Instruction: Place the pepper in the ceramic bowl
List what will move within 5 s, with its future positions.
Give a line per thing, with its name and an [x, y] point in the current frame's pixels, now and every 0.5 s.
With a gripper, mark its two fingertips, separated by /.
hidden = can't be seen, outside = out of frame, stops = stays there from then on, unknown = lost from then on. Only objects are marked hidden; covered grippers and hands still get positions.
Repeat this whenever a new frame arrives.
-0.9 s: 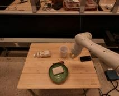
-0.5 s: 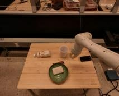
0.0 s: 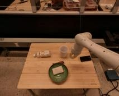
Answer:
robot's right gripper: [72, 57]/[70, 57] [72, 57]/[70, 57] [72, 57]/[70, 57] [69, 60]/[65, 58] [72, 61]/[63, 54] [72, 61]/[62, 54] [69, 63]/[61, 54] [68, 65]/[60, 57] [67, 65]/[59, 58] [67, 65]/[58, 58] [67, 65]/[58, 59]

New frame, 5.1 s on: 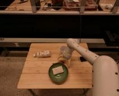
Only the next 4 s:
dark red pepper: [59, 63] [59, 64] [59, 63] [60, 62] [60, 61] [60, 67] [59, 75] [60, 79] [62, 82]
green ceramic bowl: [58, 73] [58, 73] [59, 75] [59, 77] [59, 78] stops
beige rectangular sponge: [58, 70] [58, 71] [58, 72] [59, 75] [59, 76] stops
robot's right gripper: [67, 65]/[58, 59] [63, 64]/[60, 61] [62, 63]/[61, 63] [64, 59]/[63, 59] [64, 58]/[63, 58] [63, 62]/[62, 62] [65, 71]/[60, 68] [69, 78]/[58, 69] [71, 78]/[60, 69]

